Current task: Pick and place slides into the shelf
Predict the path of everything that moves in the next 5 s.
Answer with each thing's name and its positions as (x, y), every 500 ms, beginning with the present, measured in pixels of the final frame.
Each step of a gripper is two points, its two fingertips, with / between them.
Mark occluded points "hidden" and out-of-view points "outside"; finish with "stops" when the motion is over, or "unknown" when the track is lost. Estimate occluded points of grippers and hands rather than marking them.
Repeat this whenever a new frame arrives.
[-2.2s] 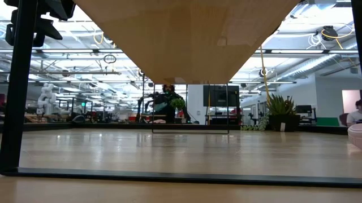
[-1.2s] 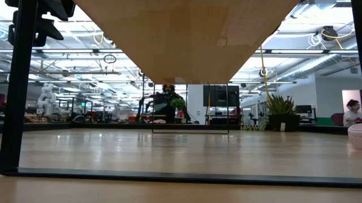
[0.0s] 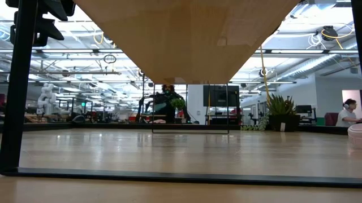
robot's left gripper: (61, 38)/(65, 21) (61, 38)/(65, 21) (61, 38)/(64, 21) (61, 38)/(65, 21) (61, 38)/(65, 21) (59, 37)/(63, 20) (57, 36)/(61, 19) (57, 36)/(61, 19) (57, 36)/(61, 19) (57, 36)/(61, 19) (71, 41)/(77, 26)

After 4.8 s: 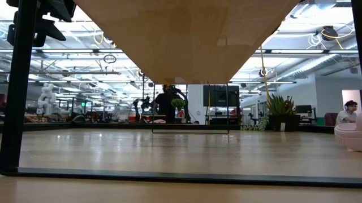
robot's left gripper: (63, 38)/(69, 22) (78, 39)/(85, 25) (82, 38)/(89, 23) (82, 38)/(89, 24) (86, 40)/(93, 27) stops
robot's right gripper: outside outside (174, 6)/(173, 6) (162, 34)/(162, 34) (160, 42)/(160, 42) (163, 47)/(163, 47) (165, 52)/(165, 52) (164, 51)/(164, 51) (166, 62)/(166, 62) stops

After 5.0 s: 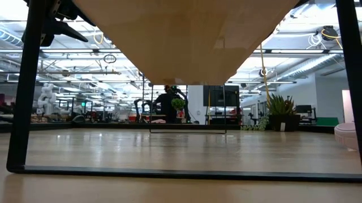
robot's right gripper: (165, 64)/(164, 62) (165, 64)/(164, 62) (166, 65)/(163, 61) (168, 67)/(164, 61) (168, 66)/(163, 60) (170, 62)/(165, 57) (170, 62)/(165, 56) (173, 63)/(169, 57) (176, 60)/(171, 55) (179, 55)/(174, 50) (188, 58)/(184, 53)

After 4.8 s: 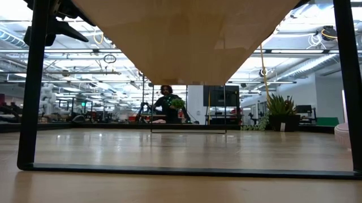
robot's right gripper: (183, 58)/(178, 53) (196, 44)/(191, 38) (260, 26)/(254, 24) outside outside outside outside outside outside outside outside

